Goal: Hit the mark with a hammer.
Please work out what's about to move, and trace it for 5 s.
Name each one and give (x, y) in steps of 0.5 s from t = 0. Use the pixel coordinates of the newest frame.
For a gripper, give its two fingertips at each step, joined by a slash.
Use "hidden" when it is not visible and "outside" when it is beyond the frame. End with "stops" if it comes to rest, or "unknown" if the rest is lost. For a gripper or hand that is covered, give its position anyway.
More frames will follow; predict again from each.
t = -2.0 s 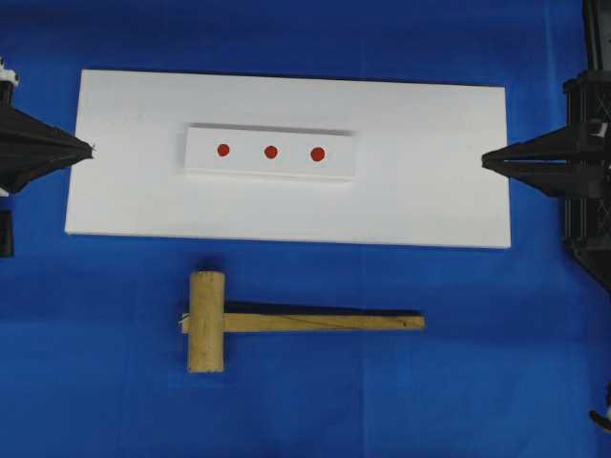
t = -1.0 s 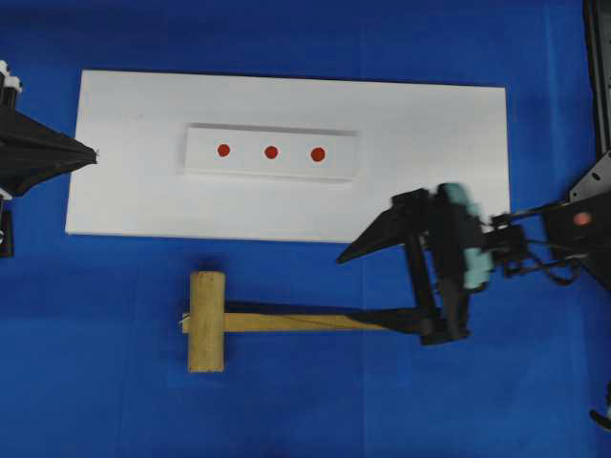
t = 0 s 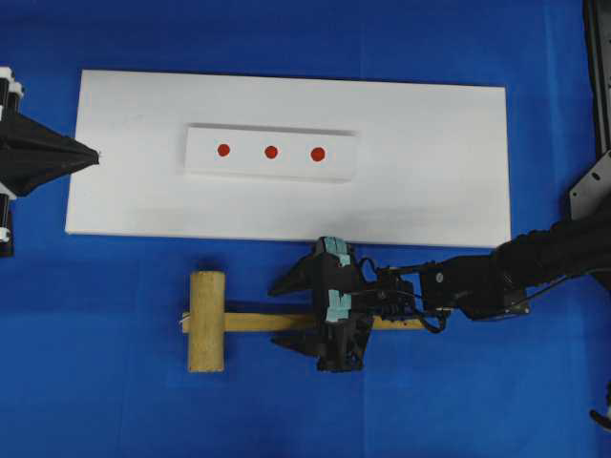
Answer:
wooden mallet: (303, 323) (307, 311) (313, 287) (313, 248) (308, 202) (303, 154) (298, 142) (293, 137) stops
left gripper: (99, 154)/(99, 161) (99, 151)/(99, 159) (99, 151)/(99, 158) (99, 151)/(99, 158) (99, 149)/(99, 157) (99, 147)/(99, 156) (99, 140)/(98, 156) (99, 132)/(97, 157) (101, 110)/(98, 156) (129, 108)/(129, 153) (189, 112)/(193, 156)
right gripper: (268, 293)/(270, 341) (277, 302)/(277, 323) (279, 278)/(280, 300) (276, 238)/(276, 261) (269, 193)/(270, 216) (262, 146)/(265, 169) (256, 134)/(261, 158) (251, 129)/(259, 153) stops

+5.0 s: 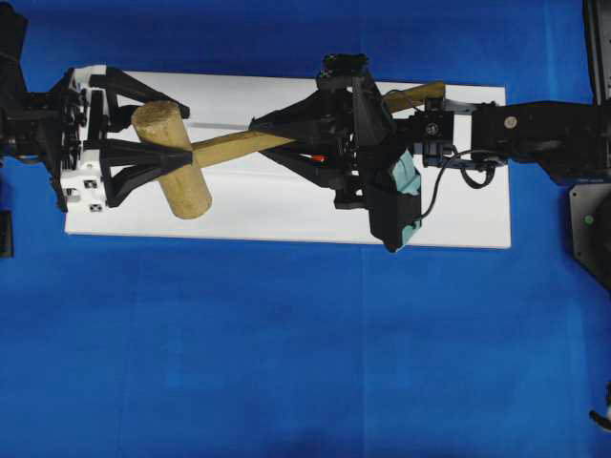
wooden mallet: (291, 135) (292, 135) (293, 138) (292, 142) (291, 149) (288, 160) (288, 157) (288, 156) (287, 153) (319, 156) (326, 155)
left gripper: (189, 112)/(193, 156) (191, 120)/(193, 152) (191, 123)/(194, 156) (190, 125)/(194, 163) (191, 131)/(192, 174) (188, 140)/(187, 184) (187, 137)/(186, 181) (186, 135)/(186, 180) (185, 133)/(184, 185) (135, 130)/(134, 183) (94, 134)/(91, 187)
right gripper: (249, 127)/(258, 152) (250, 126)/(258, 150) (255, 122)/(262, 155) (263, 109)/(272, 165) (278, 122)/(282, 179) (277, 130)/(280, 186) (273, 149)/(273, 168) (273, 148)/(272, 167) (273, 146)/(272, 161) (307, 148)/(304, 163) (313, 146)/(309, 163)

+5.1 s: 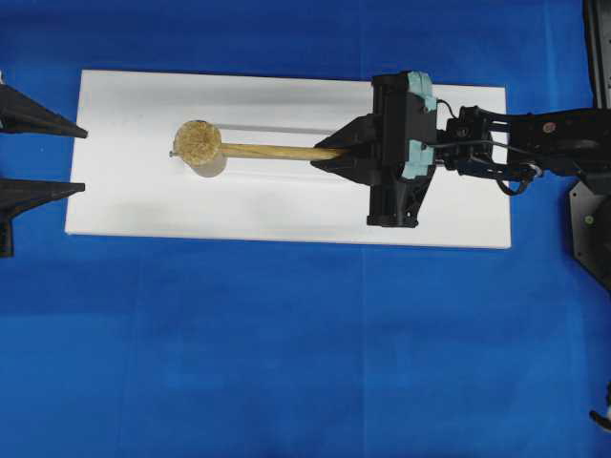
wooden mallet: (327, 155) (329, 127) (319, 150) (357, 136) (372, 133) (387, 132) (404, 129) (425, 134) (418, 158) (384, 157) (344, 150)
right gripper: (314, 146)/(310, 163) (320, 117)/(313, 136) (321, 143)/(314, 158) (355, 129)/(348, 146) (370, 127)/(363, 144) (385, 125)/(378, 143) (401, 123)/(393, 141) (424, 128)/(415, 146) (416, 151)/(409, 168) (380, 150)/(374, 166) (338, 142)/(333, 160)

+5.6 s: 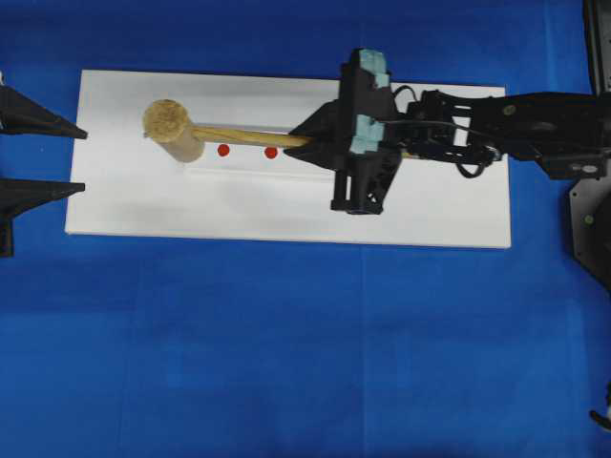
wooden mallet: (296, 141) (294, 141) (292, 140) (290, 140) (290, 142) (284, 151) (277, 160) (283, 154) (281, 157) (284, 164) (285, 170)
left gripper: (88, 135)/(85, 187) (114, 120)/(116, 176) (141, 105)/(146, 164) (170, 97)/(177, 156) (190, 102)/(195, 153) (191, 113)/(194, 154) (188, 124)/(192, 155) (183, 138)/(186, 147) (180, 146)/(183, 150) (186, 151)/(189, 155) (189, 153)/(192, 158)
right gripper: (288, 134)/(284, 152) (286, 133)/(281, 151) (284, 133)/(279, 151) (283, 133)/(278, 151) (283, 134)/(278, 153) (281, 130)/(277, 162) (279, 122)/(275, 173) (278, 125)/(274, 178) (274, 127)/(272, 180) (259, 144)/(260, 197) (255, 148)/(257, 197)

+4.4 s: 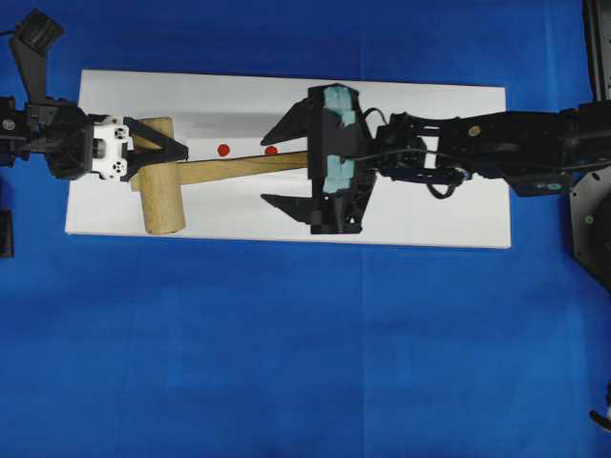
wooden mallet: (284, 162) (285, 170) (284, 171) (284, 173) (295, 176) (343, 177) (347, 176) (347, 174) (339, 209) (320, 269) (305, 304)
left gripper: (185, 150)/(188, 154) (189, 154)/(192, 158) (189, 150)/(192, 154) (189, 146)/(192, 150) (178, 145)/(180, 149) (130, 143)/(133, 147) (117, 146)/(119, 151) (110, 113)/(118, 152) (108, 98)/(118, 150) (107, 94)/(118, 146) (105, 91)/(117, 143)
right gripper: (261, 143)/(261, 197) (255, 147)/(257, 198) (255, 154)/(257, 191) (255, 162)/(257, 184) (266, 167)/(268, 188) (311, 170)/(312, 191) (316, 166)/(316, 188) (316, 164)/(315, 186) (312, 199)/(310, 221) (297, 258)/(296, 280) (284, 294)/(284, 315)

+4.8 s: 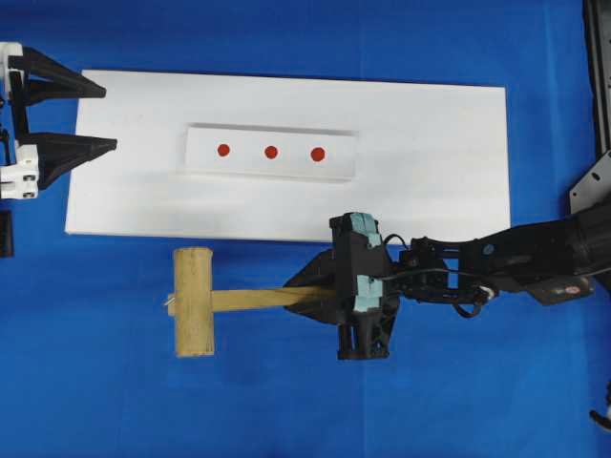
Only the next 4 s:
wooden mallet: (305, 298) (305, 312) (302, 315) stops
left gripper: (106, 92)/(117, 144) (105, 89)/(117, 142) (104, 89)/(116, 139) (103, 88)/(116, 138) (103, 88)/(116, 138) (103, 88)/(116, 139) (103, 90)/(115, 140) (94, 91)/(105, 145) (82, 93)/(91, 152)
right gripper: (284, 286)/(284, 308) (284, 302)/(284, 323) (286, 304)/(286, 325) (296, 306)/(295, 327) (294, 297)/(296, 336) (298, 283)/(304, 331) (300, 214)/(303, 263) (335, 154)/(334, 204) (390, 119)/(389, 172)

